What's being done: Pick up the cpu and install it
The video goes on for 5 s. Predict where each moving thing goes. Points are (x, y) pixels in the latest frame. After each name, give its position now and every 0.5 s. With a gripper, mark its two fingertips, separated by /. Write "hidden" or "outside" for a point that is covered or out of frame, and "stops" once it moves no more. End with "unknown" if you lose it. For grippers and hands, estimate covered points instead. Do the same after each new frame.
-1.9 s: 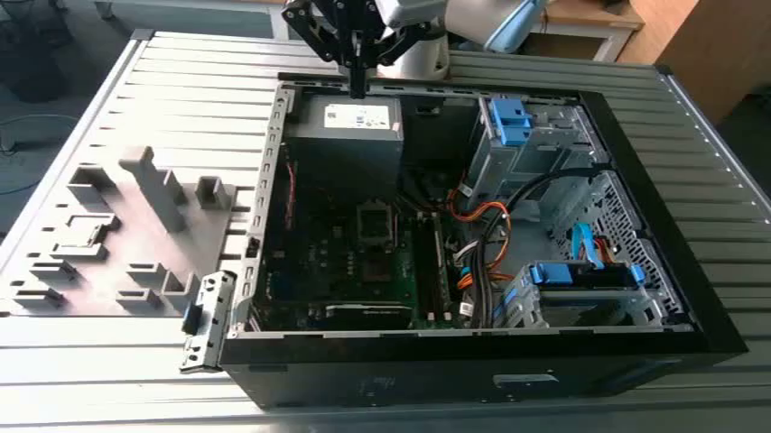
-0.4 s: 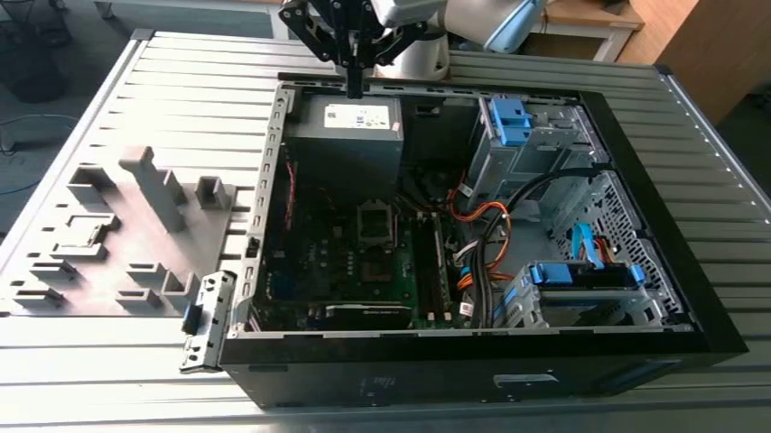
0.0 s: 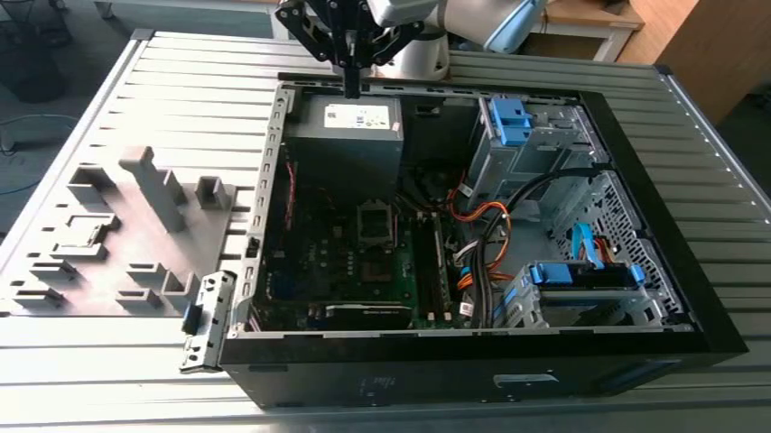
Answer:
gripper: (354, 98)/(353, 98) (352, 98)/(352, 98) (351, 98)/(351, 98) (347, 98)/(346, 98) (340, 97)/(340, 97) (332, 97)/(332, 97) (322, 97)/(321, 97) (312, 97)/(311, 97) (303, 97)/(302, 97) (296, 97)/(295, 97) (293, 97)/(292, 96)

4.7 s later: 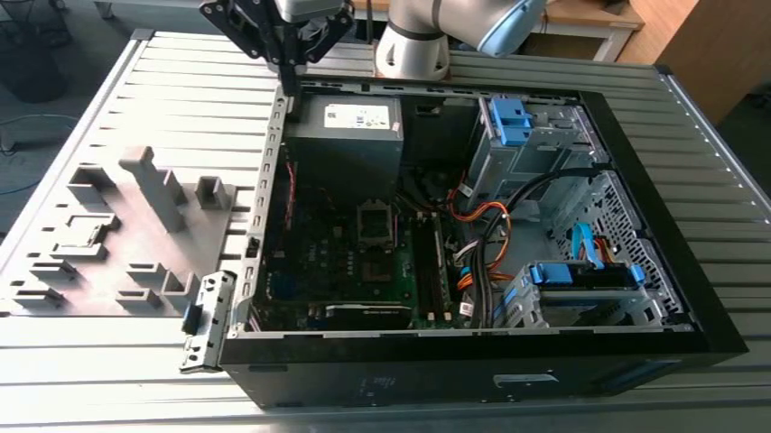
gripper: (294, 97)/(293, 97) (292, 97)/(292, 96) (292, 96)/(291, 96) (292, 97)/(291, 96) (289, 96)/(288, 96) (283, 96)/(282, 96) (278, 97)/(277, 96) (270, 97)/(269, 97) (258, 97)/(258, 97) (244, 97)/(243, 97) (228, 98)/(228, 98)

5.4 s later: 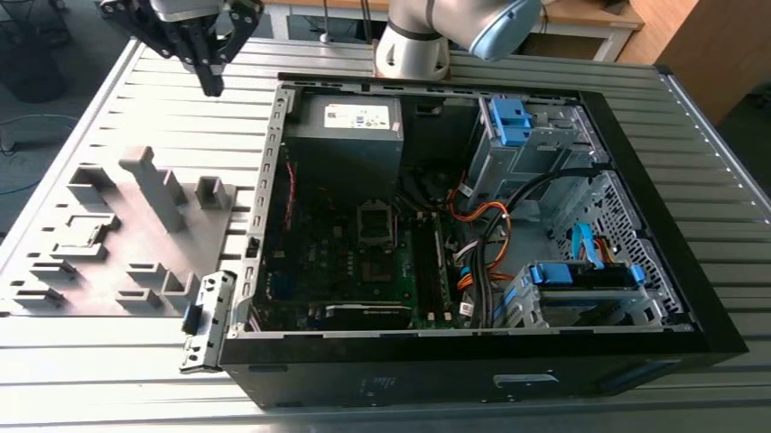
gripper: (216, 98)/(215, 98) (201, 99)/(200, 99) (184, 99)/(183, 99) (169, 99)/(169, 99) (165, 100)/(165, 100) (165, 100)/(164, 99) (160, 100)/(159, 100) (151, 102)/(150, 101) (142, 104)/(141, 104) (130, 106)/(129, 106) (121, 108)/(121, 108)

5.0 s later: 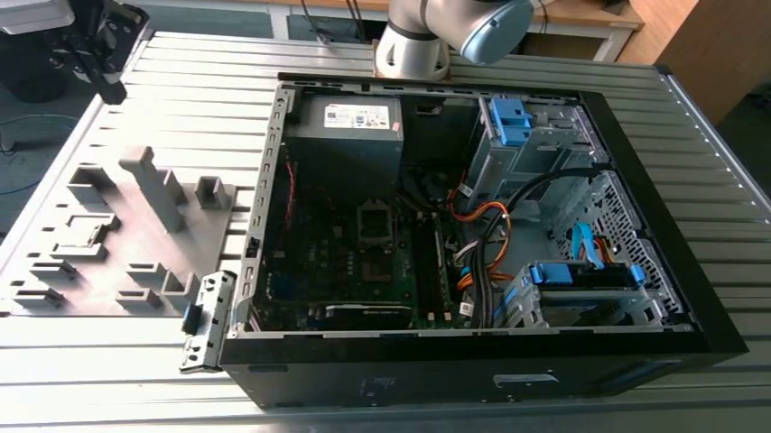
gripper: (121, 108)/(121, 108) (116, 112)/(115, 112) (108, 118)/(108, 118) (104, 124)/(103, 124) (99, 130)/(98, 129) (94, 136)/(93, 136) (91, 142)/(91, 141) (88, 146)/(88, 146) (85, 151)/(85, 151) stops

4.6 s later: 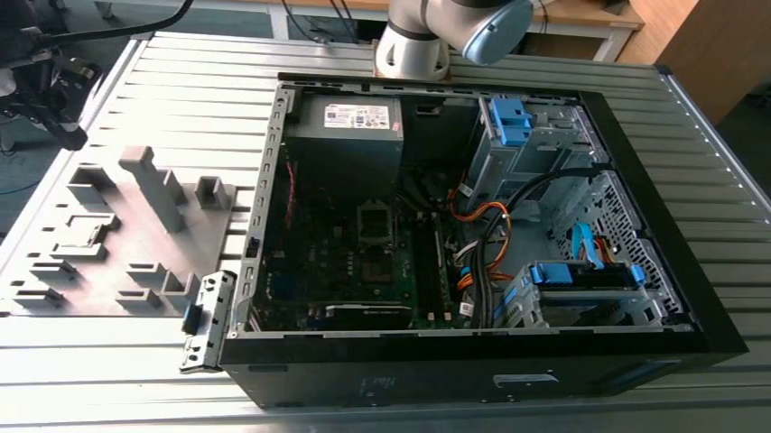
gripper: (84, 153)/(83, 153) (83, 153)/(82, 153) (82, 153)/(82, 153) (80, 155)/(79, 155) (76, 156)/(76, 156) (73, 158)/(72, 158) (71, 159)/(70, 159) stops

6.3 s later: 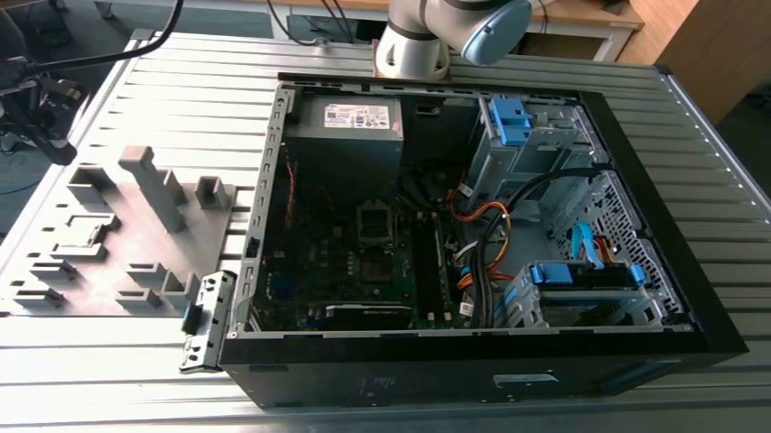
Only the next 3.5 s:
gripper: (74, 168)/(74, 168) (75, 169)/(74, 169) (75, 169)/(75, 169) (76, 170)/(76, 170) (79, 173)/(78, 173) (81, 176)/(80, 176) (83, 179)/(83, 179) (85, 182)/(85, 182)

